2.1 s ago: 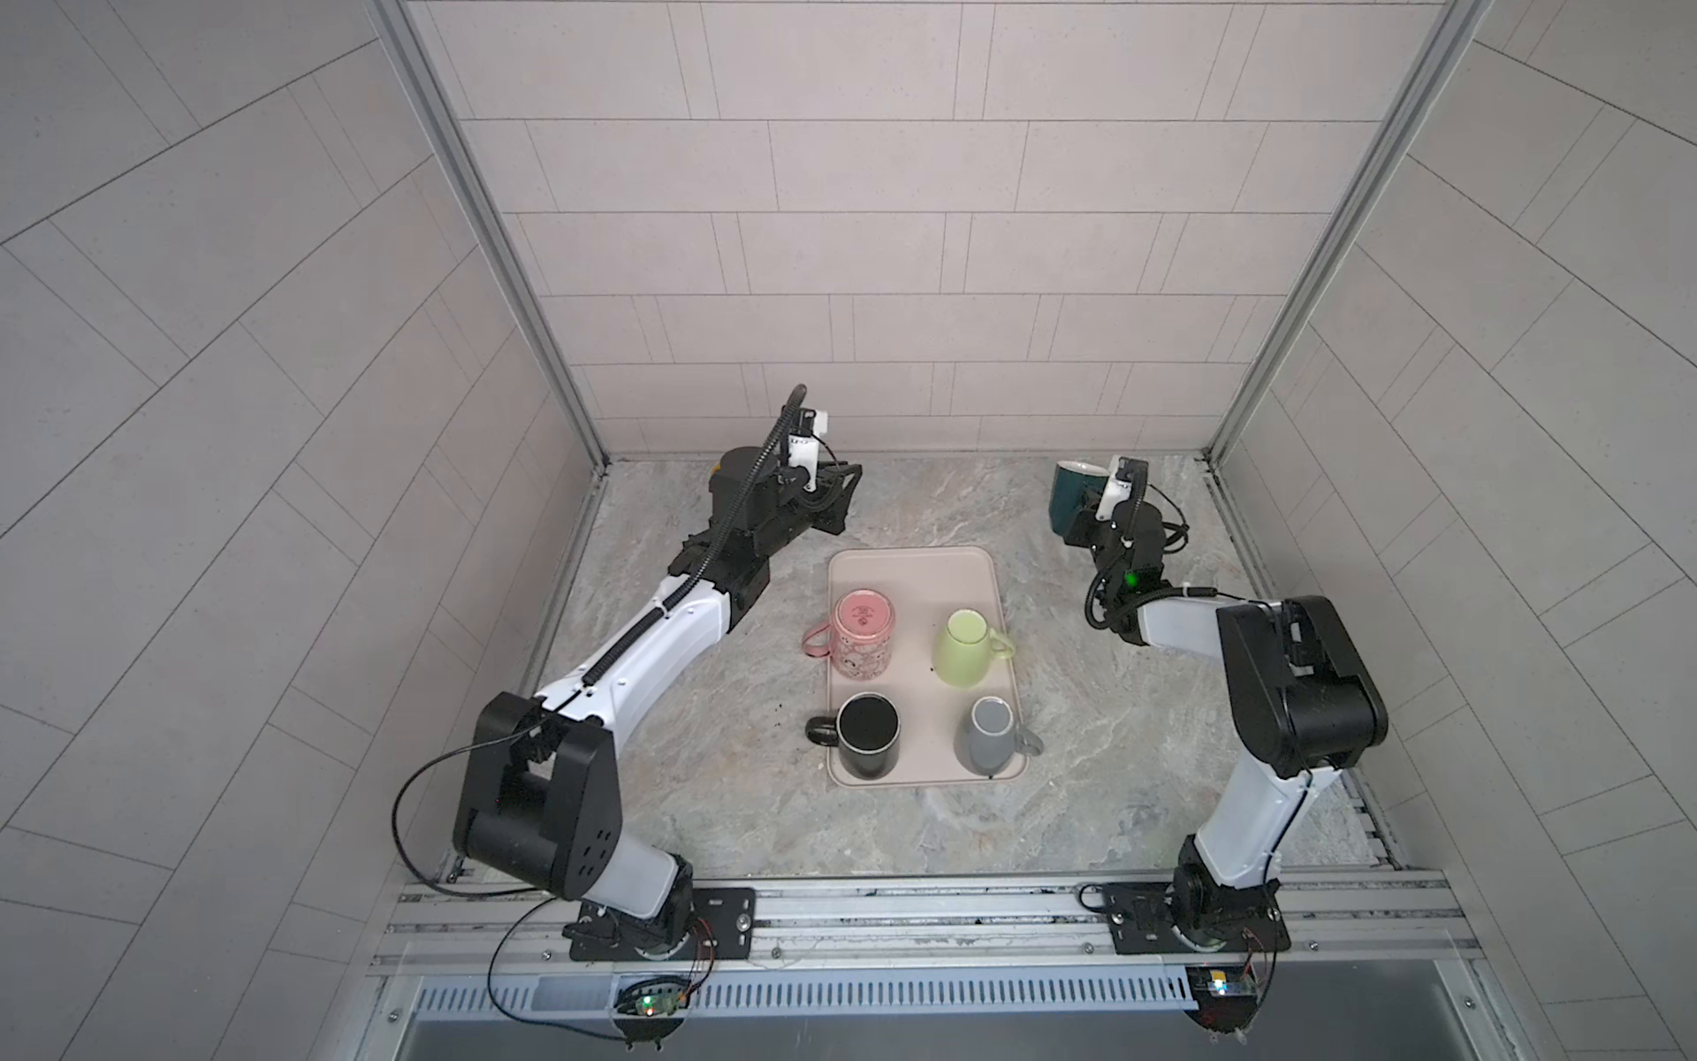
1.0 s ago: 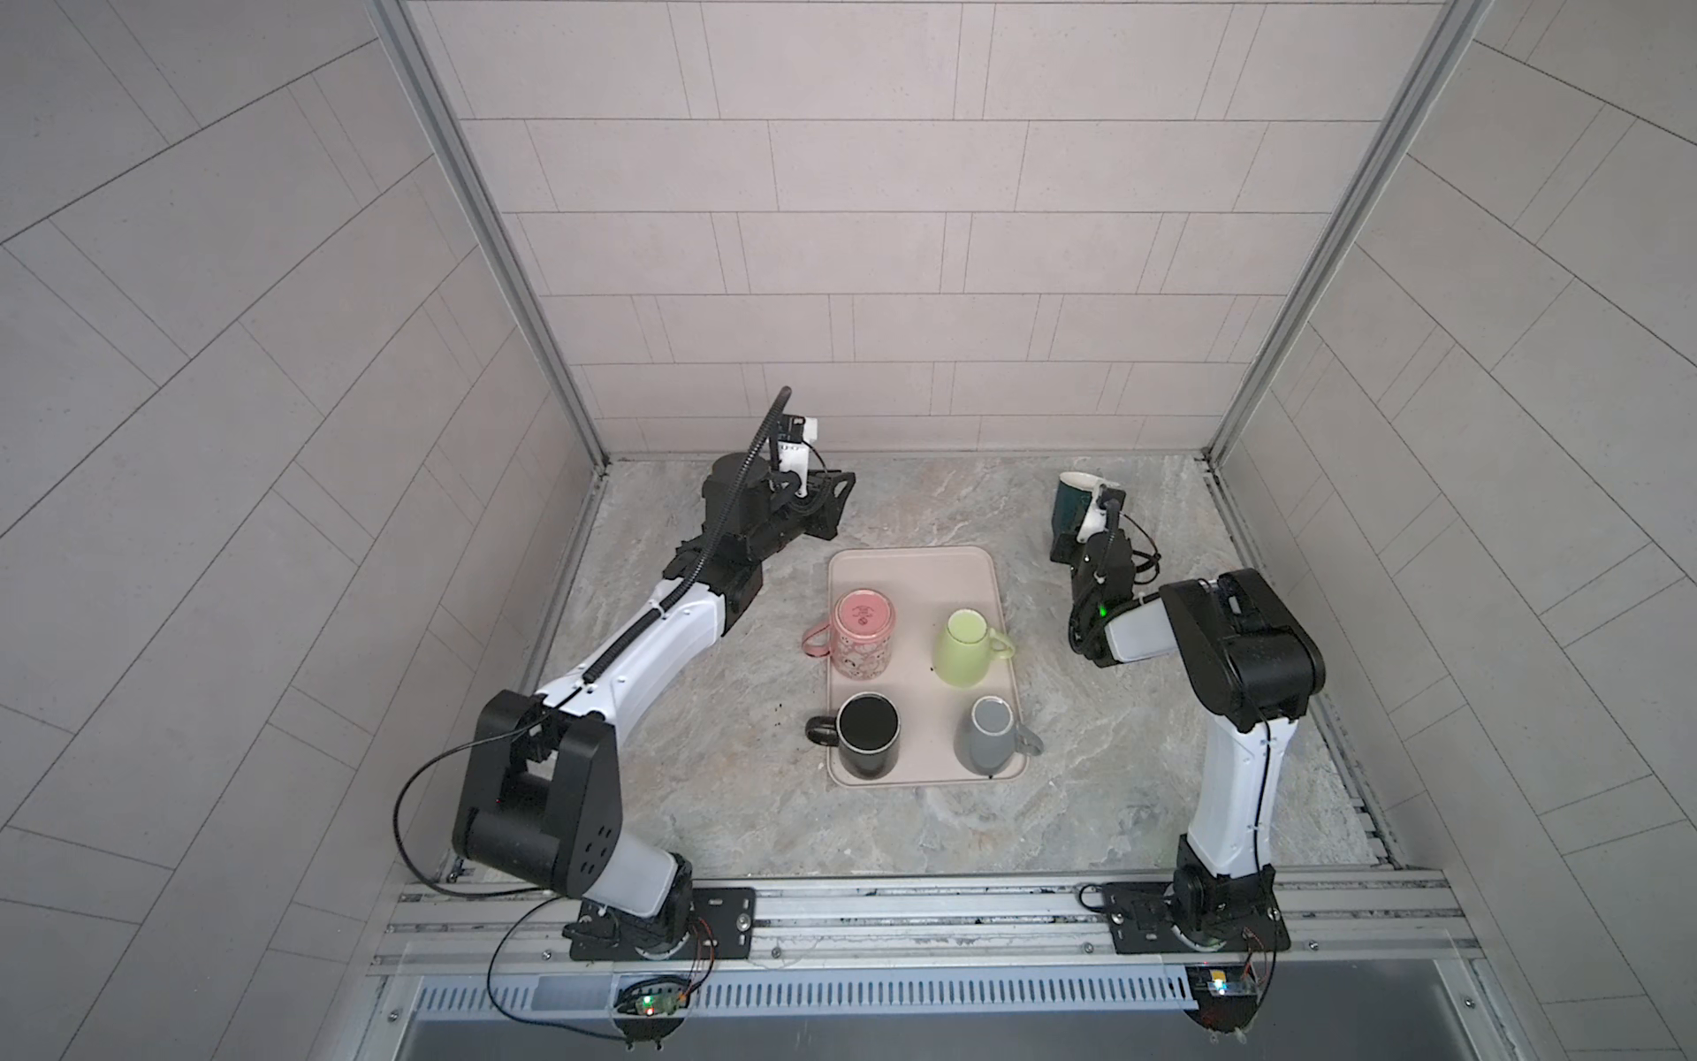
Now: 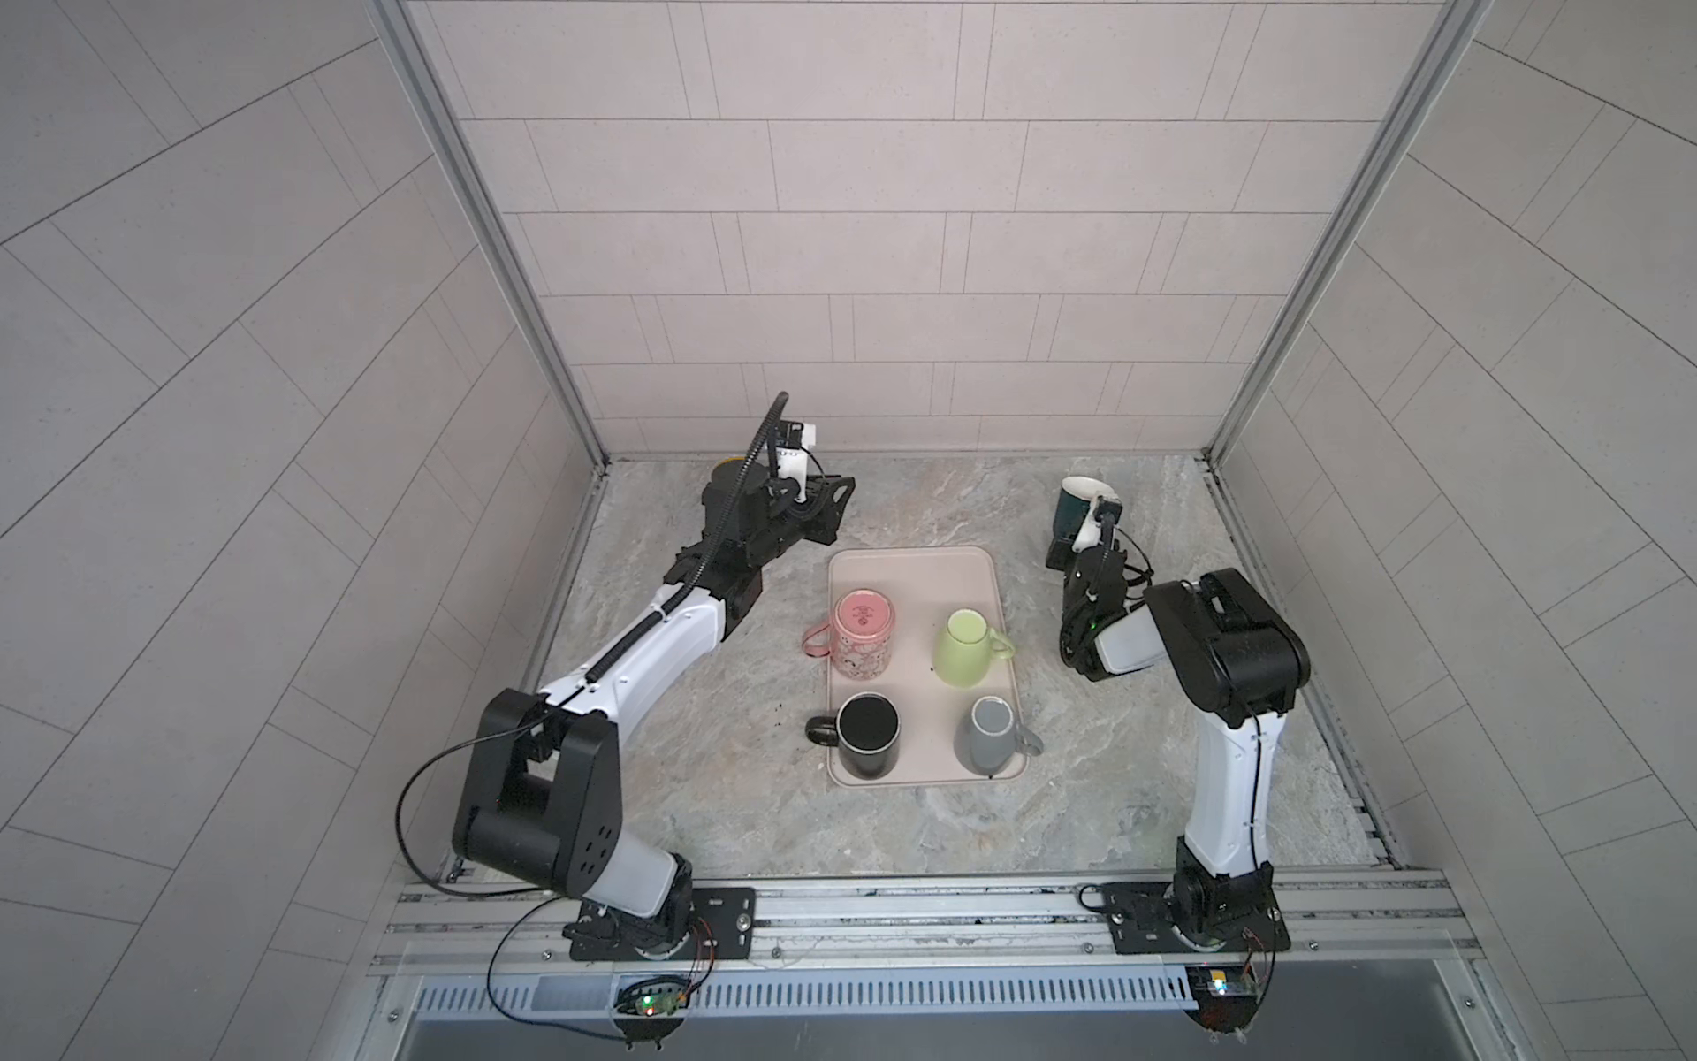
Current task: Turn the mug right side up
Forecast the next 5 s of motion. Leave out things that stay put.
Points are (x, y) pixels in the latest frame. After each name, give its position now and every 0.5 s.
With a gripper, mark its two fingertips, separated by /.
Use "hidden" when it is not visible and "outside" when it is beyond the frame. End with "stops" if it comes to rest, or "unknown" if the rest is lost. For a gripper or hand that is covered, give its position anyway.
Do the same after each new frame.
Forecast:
left gripper: (856, 480)/(848, 496) (854, 483)/(846, 499) (852, 485)/(846, 501) (851, 485)/(846, 501) (852, 484)/(846, 500) (854, 480)/(846, 496) (856, 480)/(848, 496) (854, 477)/(846, 494) (852, 473)/(844, 492) (828, 472)/(820, 491) (790, 472)/(782, 491)
right gripper: (1079, 528)/(1087, 530) (1077, 530)/(1085, 533) (1072, 533)/(1080, 535) (1068, 534)/(1076, 536) (1064, 536)/(1073, 538) (1057, 535)/(1069, 539) (1050, 533)/(1074, 541) (1048, 541)/(1076, 548) (1046, 549)/(1078, 554) (1039, 556)/(1070, 566) (1030, 562)/(1055, 580)

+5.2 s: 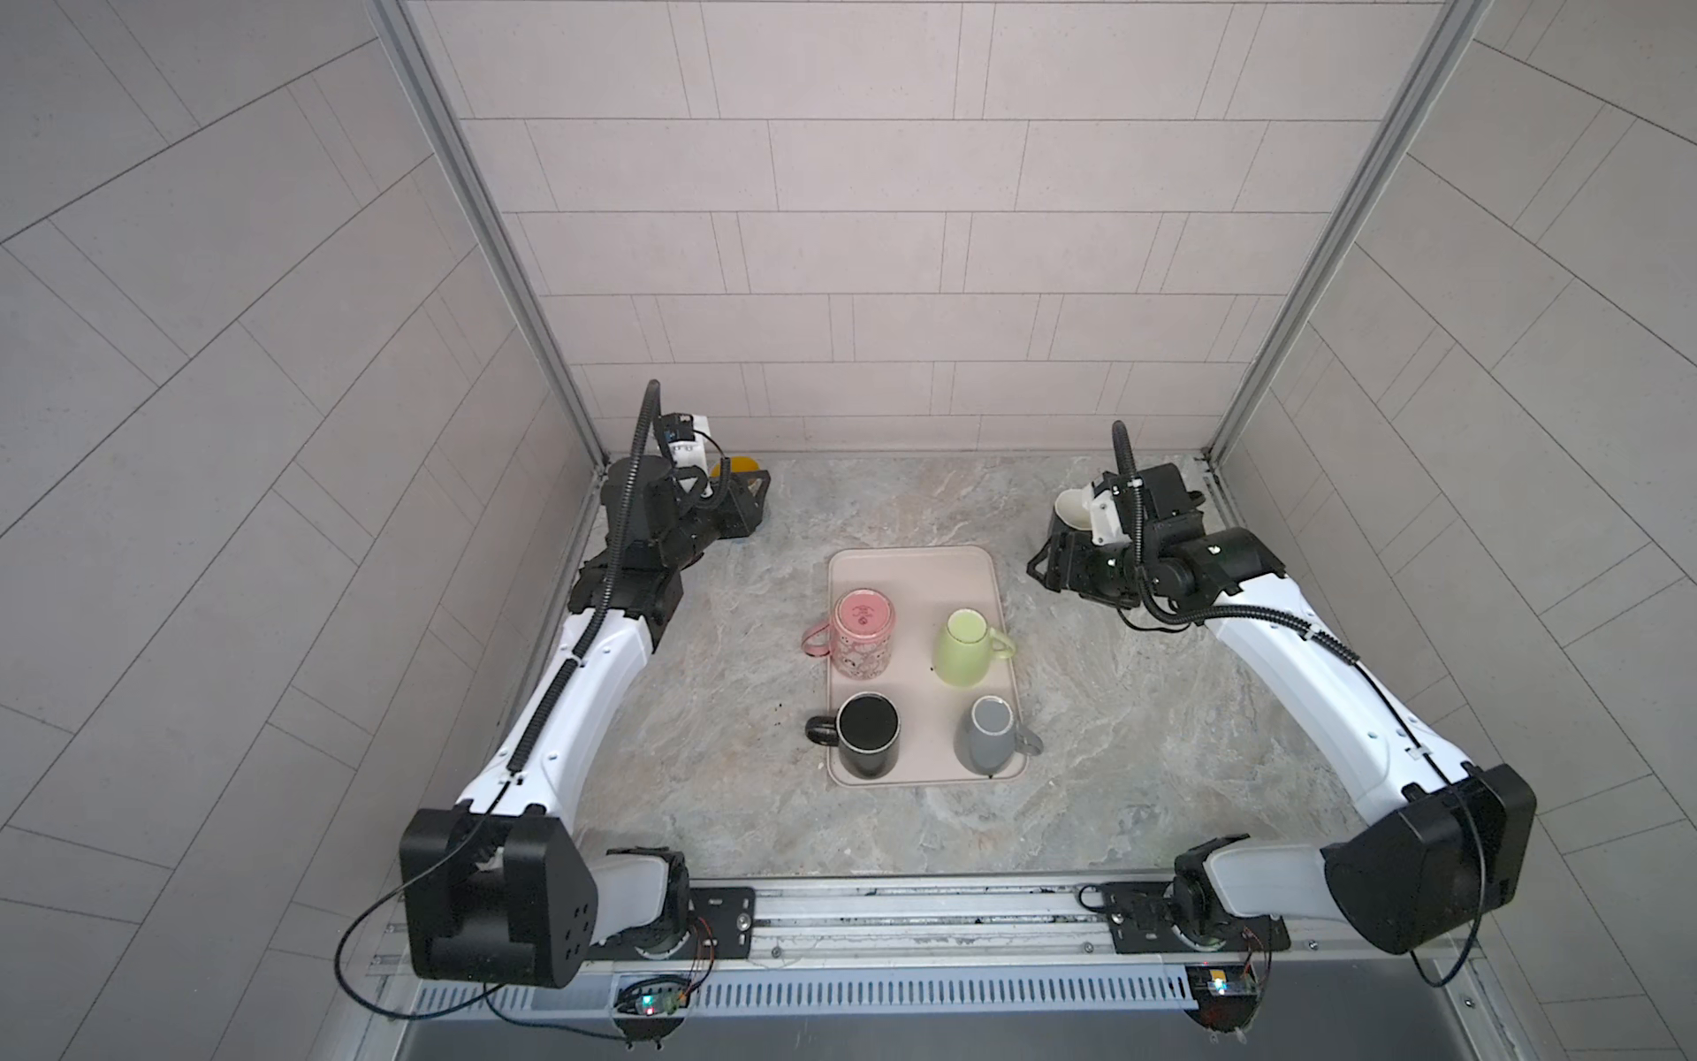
right gripper: (1026, 565)/(1047, 586) (1024, 612)/(1071, 648) (1007, 613)/(1036, 659) (1000, 612)/(1017, 658) (993, 611)/(1007, 653) (989, 619)/(999, 657) (988, 627)/(992, 661) (984, 632)/(988, 653) (978, 630)/(983, 641) (970, 619)/(976, 627) (958, 586)/(963, 594)

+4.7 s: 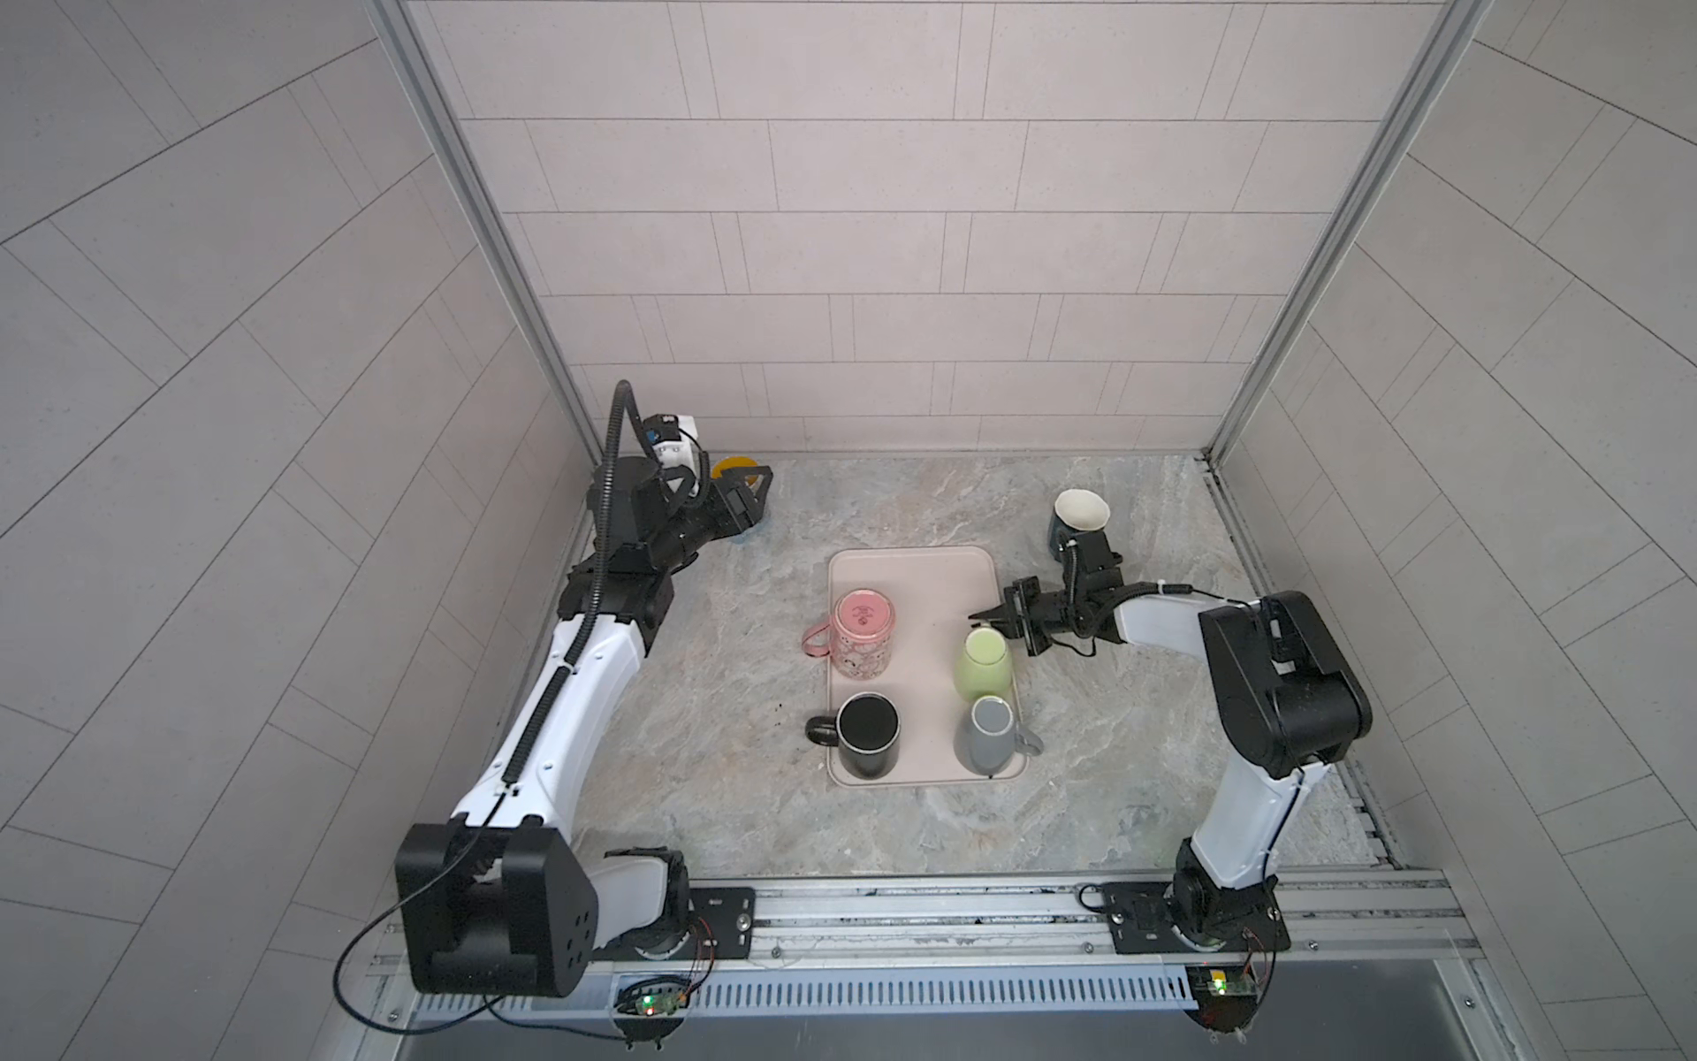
light green mug: (984, 666) (975, 622) (954, 589) (943, 547) (945, 535) (945, 535) (944, 536) (946, 536) (949, 534) (946, 534) (933, 536)
left gripper: (774, 467)/(769, 483) (772, 467)/(767, 483) (780, 460)/(775, 476) (835, 440)/(832, 451) (890, 476)/(889, 485) (915, 495)/(913, 516) (920, 507)/(913, 531) (920, 514)/(912, 537) stops
right gripper: (968, 615)/(973, 623) (952, 571)/(958, 579) (924, 541)/(929, 549) (909, 517)/(912, 525) (909, 538)/(913, 546) (905, 555)/(911, 563) (902, 555)/(907, 563) (901, 554)/(907, 562) (899, 556)/(905, 564) (909, 547)/(910, 560) (925, 531)/(933, 544)

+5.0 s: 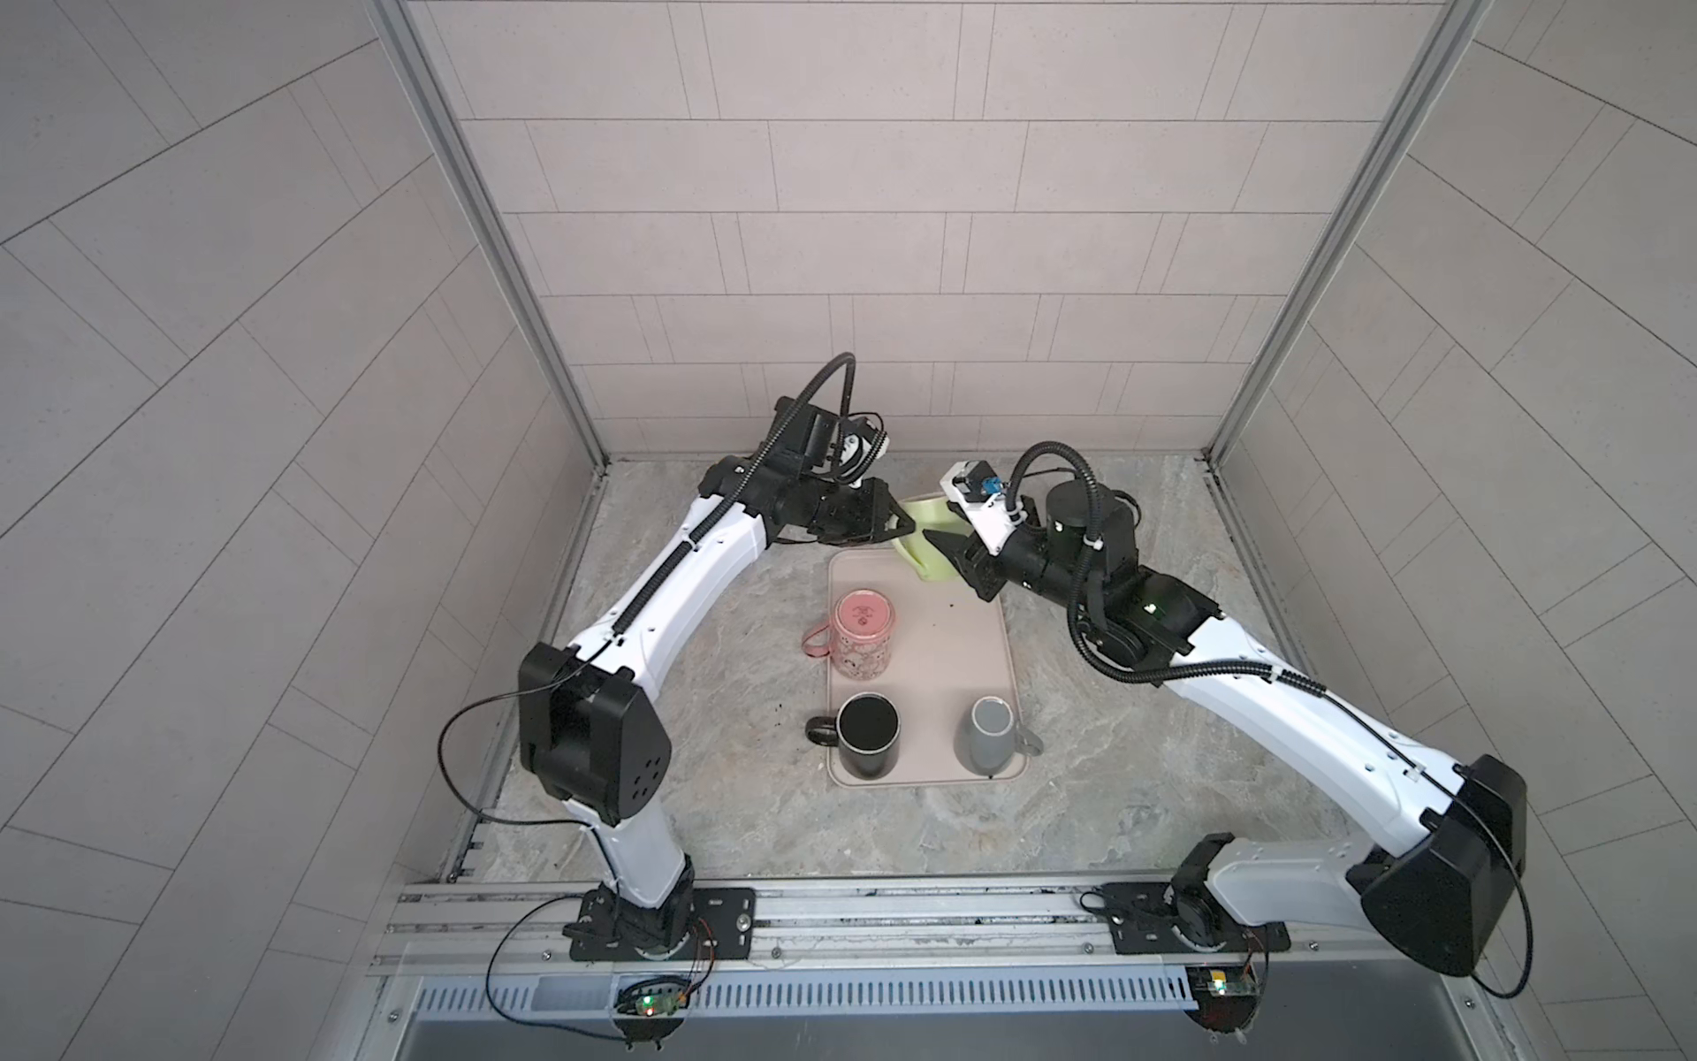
light green mug: (933, 536) (872, 494) (831, 483) (818, 487) stops
left gripper: (915, 523)/(912, 530) (863, 487)/(862, 497) (829, 485)/(833, 492) (815, 494)/(820, 499) (809, 502)/(815, 505) (809, 504)/(814, 507) (809, 504)/(814, 507) (803, 504)/(819, 508) (793, 504)/(825, 512) (788, 507)/(825, 528) (789, 491)/(811, 518)
right gripper: (925, 530)/(933, 544) (961, 534)/(971, 548) (986, 529)/(1009, 523) (996, 520)/(1025, 503) (993, 519)/(1022, 505) (992, 518)/(1021, 505) (992, 521)/(1021, 506) (990, 521)/(1019, 507) (989, 520)/(1018, 507) (992, 528)/(1018, 515) (990, 534)/(1016, 522)

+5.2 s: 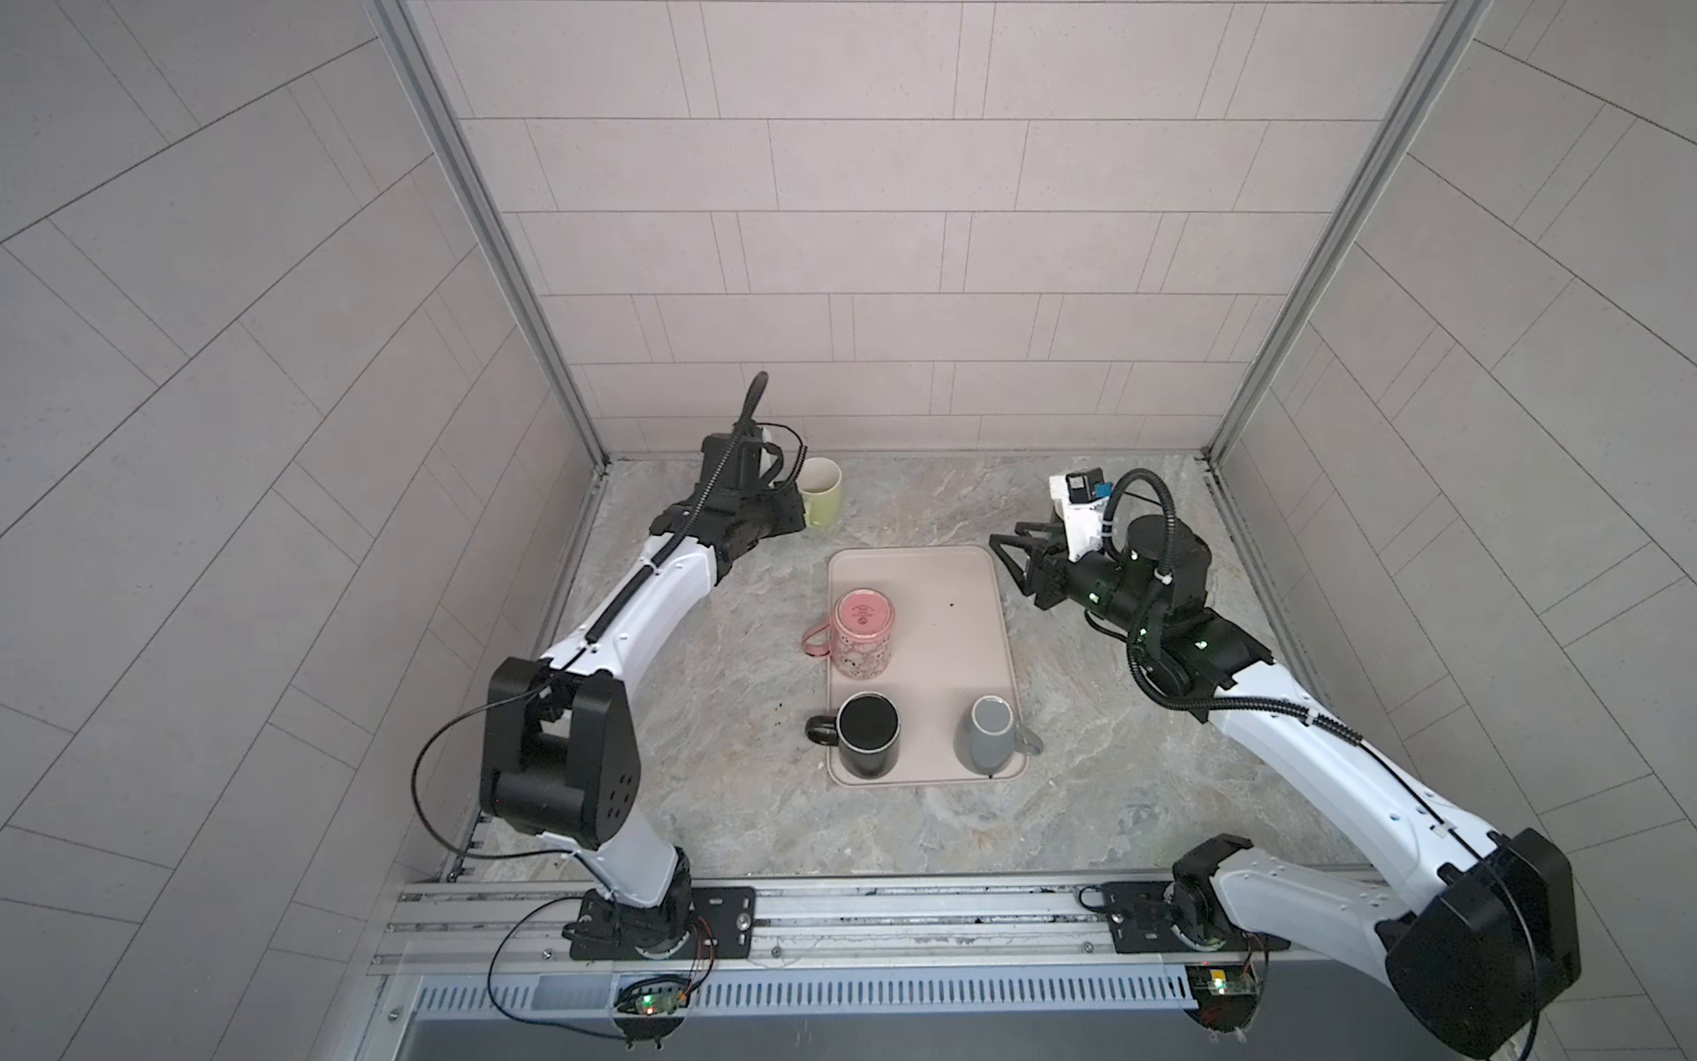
left gripper: (790, 485)/(806, 515) (801, 549)/(788, 570) (814, 586)/(806, 618) (814, 600)/(807, 633) (815, 613)/(809, 647) (825, 613)/(819, 647) (833, 615)/(830, 645) (838, 623)/(835, 639) (842, 622)/(836, 633) (846, 611)/(841, 621) (848, 575)/(842, 583)
right gripper: (989, 536)/(1015, 525) (981, 544)/(1008, 533) (978, 546)/(1005, 536) (976, 555)/(1002, 544) stops

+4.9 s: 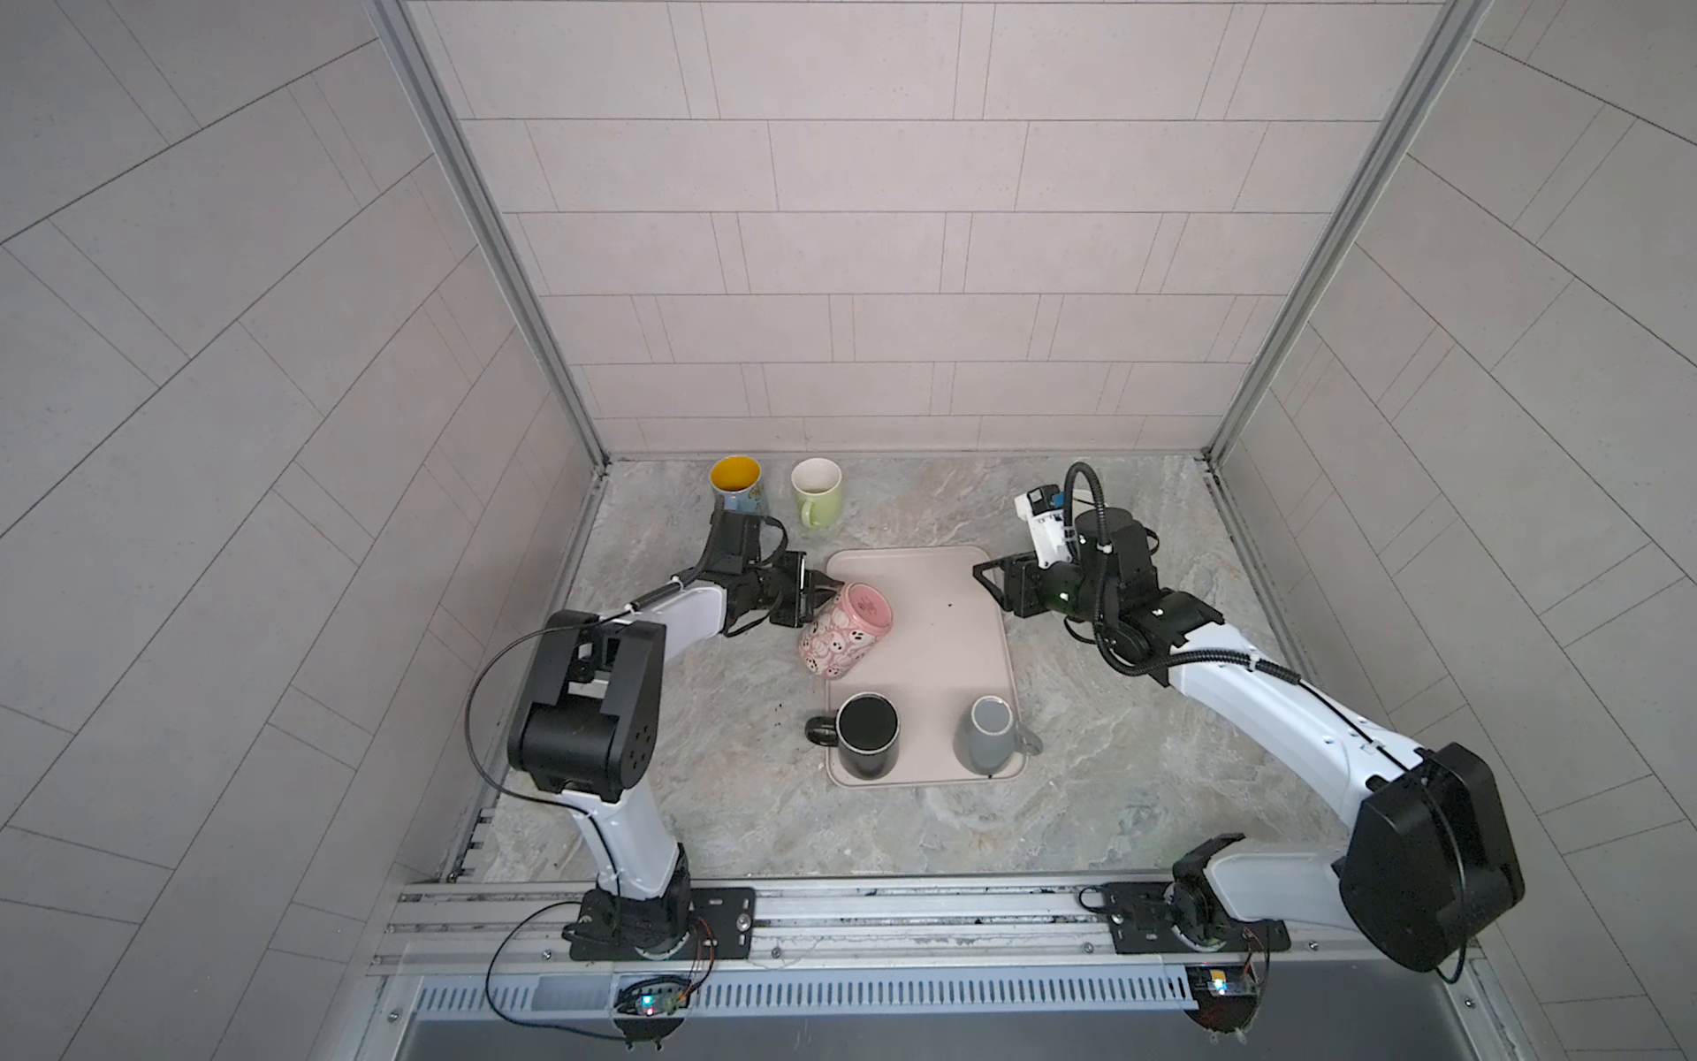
pink patterned mug: (846, 629) (855, 596) (872, 576) (875, 570) (901, 552) (911, 554) (912, 552) (906, 547) (904, 544) stops
left gripper: (846, 584)/(841, 592) (866, 548)/(860, 556) (901, 525)/(896, 533) (917, 538)/(912, 546) (941, 544)/(936, 552) (948, 549)/(943, 557) (951, 553)/(946, 561) (947, 556)/(944, 564) (947, 557)/(944, 565) (938, 555)/(938, 567) (928, 544)/(936, 572)
right gripper: (973, 565)/(1000, 557) (975, 563)/(1001, 556) (978, 557)/(1005, 552) (981, 525)/(1008, 523) (960, 515)/(986, 512) (944, 520)/(965, 516) (929, 525)/(947, 518) (919, 530)/(936, 520) (915, 530)/(927, 522) (906, 533)/(915, 527) (904, 533)/(912, 528)

